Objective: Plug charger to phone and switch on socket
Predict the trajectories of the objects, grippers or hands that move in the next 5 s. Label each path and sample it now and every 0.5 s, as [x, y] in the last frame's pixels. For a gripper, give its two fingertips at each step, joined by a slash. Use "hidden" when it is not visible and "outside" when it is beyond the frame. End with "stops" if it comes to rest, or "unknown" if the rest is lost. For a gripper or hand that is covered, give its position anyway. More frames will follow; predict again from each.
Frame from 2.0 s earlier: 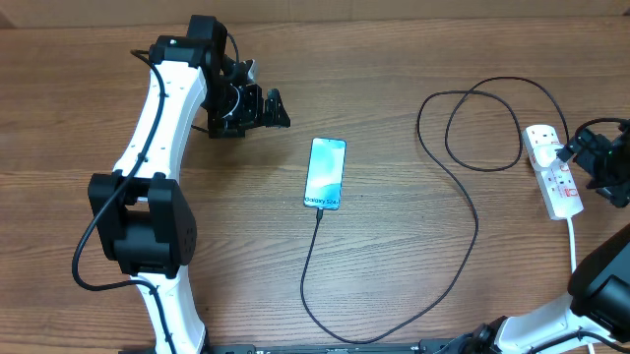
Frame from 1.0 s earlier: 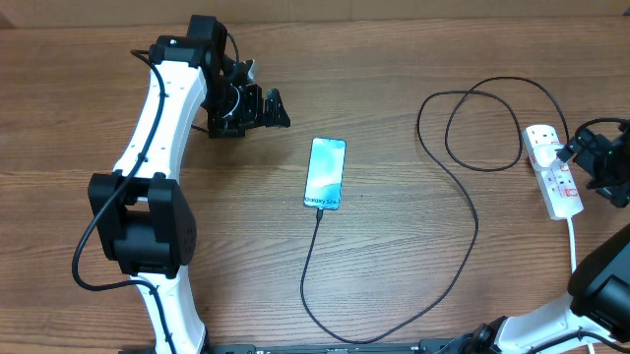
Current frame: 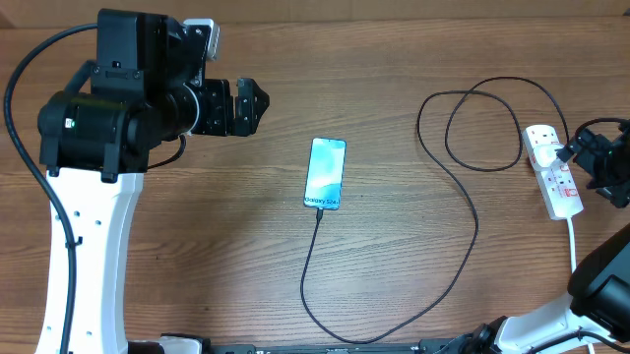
robot's left gripper: [209, 98]/[267, 101] [223, 114]/[273, 120] [226, 159]/[272, 170] [221, 190]/[265, 198] [211, 212]/[255, 216] [187, 207]/[238, 212] [180, 205]/[233, 211] [178, 205]/[232, 211] [165, 206]/[220, 208] stops
robot's right gripper: [561, 157]/[600, 189] [561, 157]/[600, 189] [561, 157]/[600, 189] [561, 157]/[600, 189] [561, 157]/[600, 189] [562, 157]/[600, 189] [561, 157]/[600, 189] [561, 157]/[600, 189] [562, 157]/[600, 189] [562, 157]/[600, 189] [594, 134]/outside

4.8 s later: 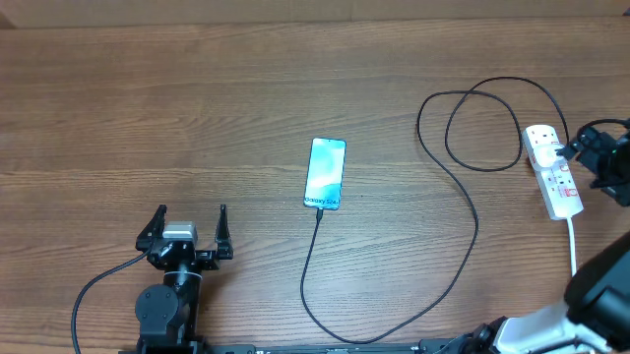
robot's right gripper: [567, 153]/[607, 185] [607, 124]/outside [504, 103]/[558, 120] [478, 116]/[533, 125] [445, 166]/[490, 170] [431, 205]/[473, 204] [424, 219]/[466, 215] [425, 214]/[469, 206] [427, 208]/[472, 197] stops

